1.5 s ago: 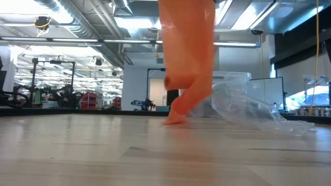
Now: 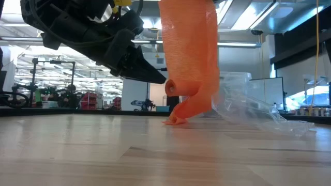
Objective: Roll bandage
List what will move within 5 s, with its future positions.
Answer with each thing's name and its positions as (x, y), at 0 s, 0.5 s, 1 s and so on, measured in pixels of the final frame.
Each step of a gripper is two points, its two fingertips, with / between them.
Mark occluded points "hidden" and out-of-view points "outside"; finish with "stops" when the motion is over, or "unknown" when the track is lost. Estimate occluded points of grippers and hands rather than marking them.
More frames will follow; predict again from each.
orange bandage: (190, 62) (193, 62) (199, 61) (195, 60) (185, 64) (175, 69) (142, 66) (154, 66) (163, 65) (167, 64) (175, 58)
robot's left gripper: (163, 87)/(164, 87) (174, 92)/(176, 93) (178, 87)/(180, 87) (172, 71)/(172, 71) (122, 25)/(121, 25) (76, 8)/(76, 8) outside outside outside outside outside
robot's right gripper: outside outside outside outside outside (189, 7)/(189, 15) outside/(202, 13) outside/(179, 5) (162, 12)/(164, 23) (169, 1)/(168, 1) outside

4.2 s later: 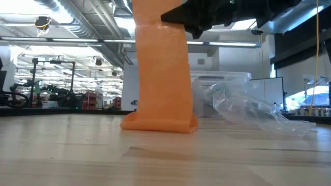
orange bandage: (162, 65) (171, 64) (178, 54) (149, 56) (143, 62) (142, 67) (134, 83) (138, 87) (142, 83) (146, 80) (153, 70)
robot's left gripper: outside outside outside (149, 12)/(149, 12) (143, 6)/(143, 6) (138, 18)/(138, 18) (135, 50)/(135, 50) (137, 54)/(137, 54) (139, 53)/(139, 53) (148, 41)/(148, 41) (149, 39)/(149, 39)
robot's right gripper: (162, 19)/(162, 22) outside outside outside outside (159, 26)/(164, 37) (165, 21)/(171, 38) (208, 19)/(206, 38) (201, 57)/(196, 74) (167, 60)/(170, 70) (168, 61)/(170, 68)

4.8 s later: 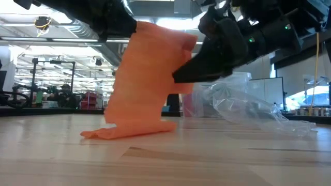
orange bandage: (148, 78) (160, 58) (172, 38) (175, 29) (177, 22) (186, 37) (191, 57) (203, 63) (201, 64) (196, 64) (187, 66)
clear plastic bag: (256, 113) (256, 113) (256, 113) (256, 113) (256, 113) (256, 113) (257, 113) (264, 113) (271, 113) stops
robot's left gripper: (148, 40)/(148, 40) (149, 40)/(149, 40) (147, 43)/(147, 43) (141, 48)/(141, 48) (143, 17)/(143, 17) (151, 22)/(151, 22) (153, 27)/(153, 27) outside outside outside outside
robot's right gripper: (174, 76)/(175, 81) (161, 51)/(161, 58) outside outside (173, 30)/(175, 33) (199, 28)/(201, 38) (226, 30)/(224, 45) outside/(219, 1) outside outside outside

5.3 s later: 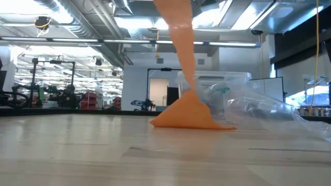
orange bandage: (186, 67) (185, 66) (188, 65) (190, 63) (191, 62) (192, 61) (186, 60) (178, 48) (182, 68) (179, 85) (178, 93)
robot's left gripper: outside outside outside outside outside outside outside (155, 9)/(155, 9) (158, 26)/(158, 26) (159, 61)/(159, 61) (158, 75)/(158, 75)
robot's right gripper: outside outside outside (195, 4)/(190, 19) (175, 11)/(172, 25) outside outside outside outside (154, 28)/(158, 43) (160, 27)/(165, 50)

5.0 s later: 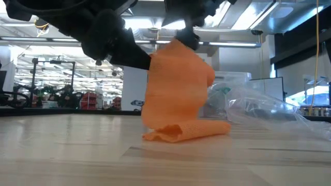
orange bandage: (178, 93) (180, 88) (180, 97) (191, 82) (198, 64) (196, 40) (197, 32) (199, 36) (201, 40) (206, 68) (202, 63)
clear plastic bag: (273, 113) (273, 113) (273, 113) (273, 113) (273, 113) (273, 113) (273, 113) (273, 113) (273, 113) (276, 112) (283, 110)
robot's left gripper: (158, 75)/(158, 75) (159, 75)/(159, 75) (160, 73)/(160, 73) (170, 30)/(170, 30) (170, 31)/(170, 31) (169, 35)/(169, 35) (164, 49)/(164, 49) (166, 54)/(166, 54) (170, 55)/(170, 55) (171, 62)/(171, 62) outside
robot's right gripper: (160, 27)/(165, 50) (187, 6)/(187, 33) (216, 4)/(209, 25) (245, 64)/(234, 67) (215, 62)/(209, 75) outside outside (164, 11)/(166, 16) outside/(172, 15) (202, 27)/(202, 42) outside/(232, 10)

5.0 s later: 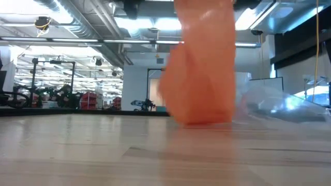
orange bandage: (202, 63) (208, 65) (203, 65) (197, 64) (195, 62) (185, 54) (188, 53) (192, 73) (193, 88) (189, 96) (188, 99)
robot's left gripper: outside outside outside outside outside outside (164, 9)/(164, 9) (171, 47)/(171, 47) (170, 79)/(170, 79) (163, 95)/(163, 95) (164, 94)/(164, 94)
robot's right gripper: outside/(232, 10) outside/(210, 11) (197, 23)/(197, 24) (188, 18)/(188, 18) (195, 3)/(195, 3) outside outside (170, 11)/(171, 18) (172, 36)/(178, 55) (172, 43)/(180, 60) (179, 52)/(187, 66)

